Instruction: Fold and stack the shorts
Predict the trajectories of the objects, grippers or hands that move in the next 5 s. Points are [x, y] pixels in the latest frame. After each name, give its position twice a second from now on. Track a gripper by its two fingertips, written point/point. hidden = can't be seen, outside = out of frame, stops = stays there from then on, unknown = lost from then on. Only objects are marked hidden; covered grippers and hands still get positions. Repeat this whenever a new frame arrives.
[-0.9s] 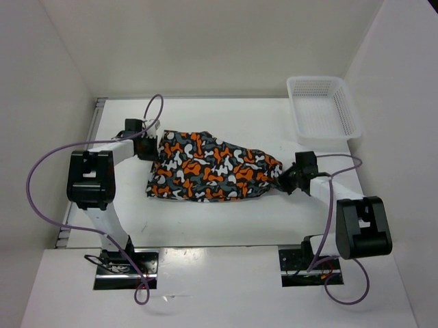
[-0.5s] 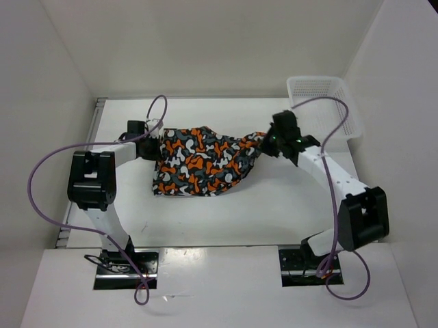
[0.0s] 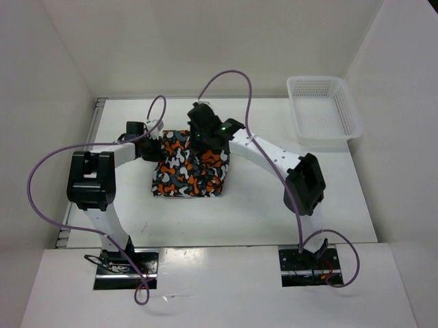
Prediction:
orange camouflage shorts: [190, 165] [185, 167] [183, 168] stops
robot's left gripper: [163, 158]/[163, 158] [163, 160]/[163, 160] [158, 161]/[158, 161] [138, 139]/[150, 140] [173, 144]/[180, 146] [161, 161]/[170, 162] [158, 143]/[168, 145] [195, 164]/[201, 168] [194, 154]/[202, 160] [194, 185]/[201, 190] [180, 135]/[195, 147]
robot's right gripper: [191, 147]/[192, 147] [167, 160]/[167, 160] [149, 163]/[168, 157] [154, 146]/[177, 140] [169, 143]/[188, 140] [220, 162]/[243, 164] [232, 165]/[255, 169] [248, 161]/[270, 167] [258, 159]/[279, 167] [258, 163]/[279, 170] [266, 158]/[286, 167]

